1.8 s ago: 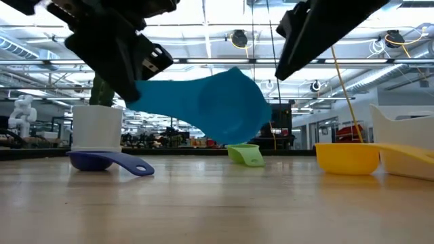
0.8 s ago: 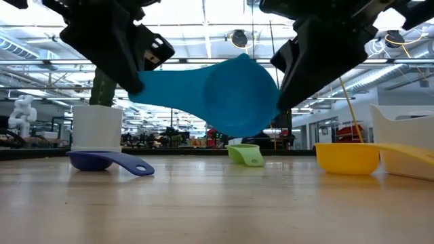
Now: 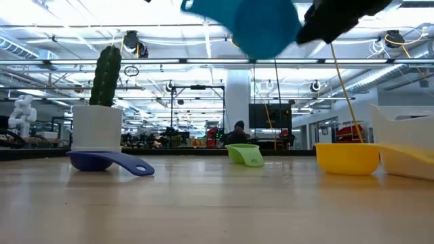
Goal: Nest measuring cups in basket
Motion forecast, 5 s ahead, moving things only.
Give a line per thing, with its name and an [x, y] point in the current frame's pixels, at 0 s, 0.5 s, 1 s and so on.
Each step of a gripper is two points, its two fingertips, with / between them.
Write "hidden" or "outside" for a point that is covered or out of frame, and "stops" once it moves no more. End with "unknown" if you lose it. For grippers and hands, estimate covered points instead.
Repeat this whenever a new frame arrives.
light blue measuring cup: [250, 19] hidden hidden hidden hidden hidden hidden [241, 2] [267, 6] [304, 3] hidden
robot's left gripper: outside [202, 31]/[204, 27] outside outside outside outside outside outside outside outside outside
robot's right gripper: [300, 39]/[300, 39] outside outside outside outside outside outside [288, 2]/[289, 17] outside outside outside

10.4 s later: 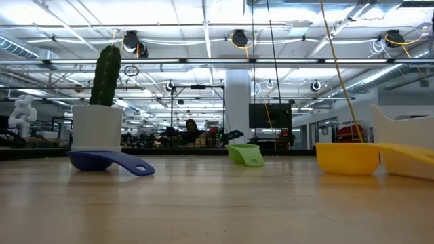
robot's left gripper: outside [244, 5]/outside outside outside outside outside outside outside outside outside outside

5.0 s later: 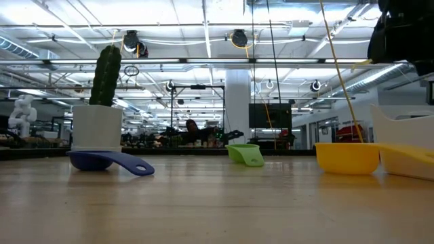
robot's right gripper: outside outside outside outside outside outside outside [418, 62]/[409, 73] [413, 102]/[412, 102] outside outside

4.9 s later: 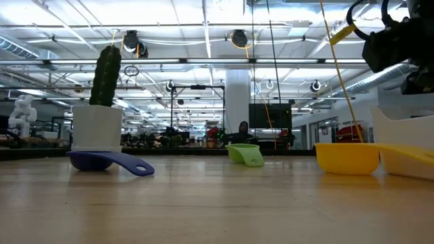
yellow measuring cup: [363, 157] [363, 157] [363, 157] [363, 157] [363, 157] [363, 157] [363, 157] [364, 155] [365, 151] [366, 148] [353, 146]
robot's left gripper: outside [197, 6]/outside [240, 14]/outside [273, 28]/outside [358, 69]/[392, 9] [330, 125]/[366, 83] [326, 150]/[362, 111] [330, 167]/[366, 128] [361, 164]/[391, 119] [369, 158]/[385, 132] [365, 150]/[367, 148]
robot's right gripper: outside outside [428, 22]/[428, 22] [433, 34]/[433, 34] outside outside outside outside outside outside outside

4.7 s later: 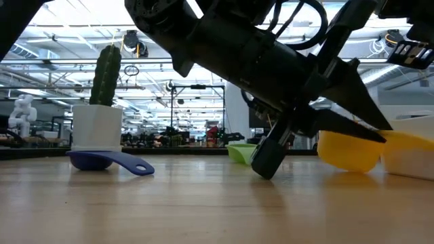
yellow measuring cup: [366, 146] [345, 146] [319, 108] [288, 14] hidden hidden hidden hidden hidden hidden hidden
robot's left gripper: [373, 150]/[378, 142] [364, 150]/[365, 150] [325, 109]/[326, 109] [296, 7]/[296, 6] outside outside outside outside outside outside outside
robot's right gripper: outside outside [433, 29]/[433, 29] outside outside outside outside outside outside outside outside

